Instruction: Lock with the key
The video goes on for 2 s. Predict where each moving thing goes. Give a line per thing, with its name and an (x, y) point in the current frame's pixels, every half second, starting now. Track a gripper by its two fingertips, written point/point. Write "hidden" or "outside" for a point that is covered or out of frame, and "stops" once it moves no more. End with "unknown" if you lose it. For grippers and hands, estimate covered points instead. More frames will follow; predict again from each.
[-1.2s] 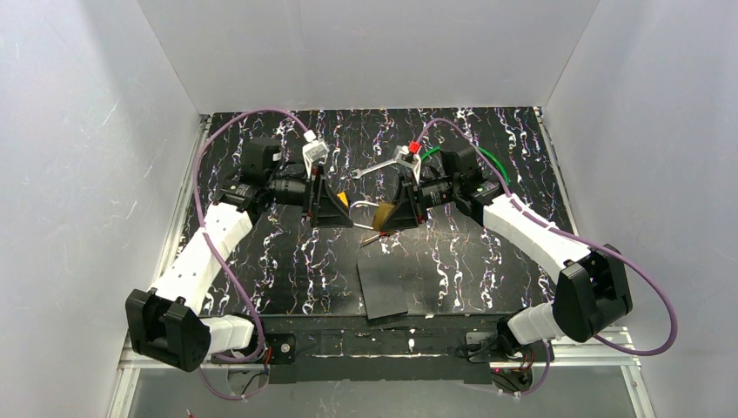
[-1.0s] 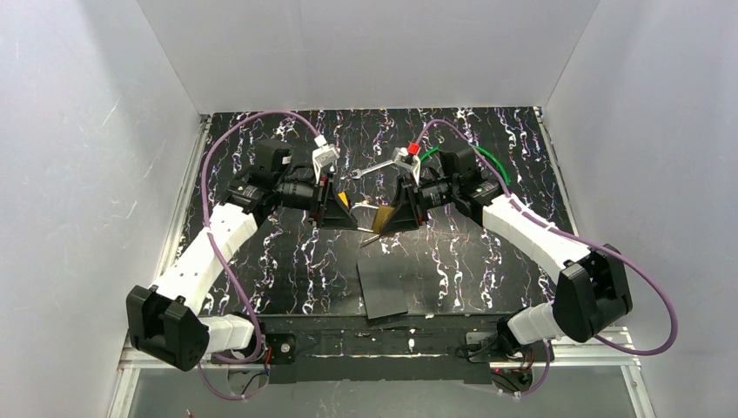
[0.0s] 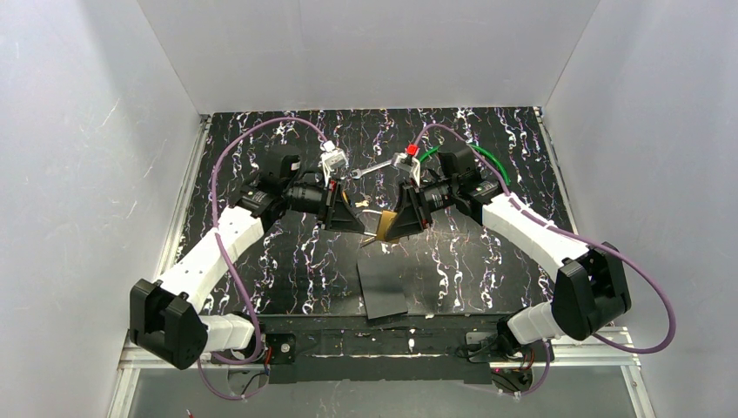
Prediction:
left gripper: (366, 231)/(363, 226) (370, 239)/(368, 234) (374, 247)/(373, 241) (375, 244)/(374, 240) (377, 240)/(376, 235)

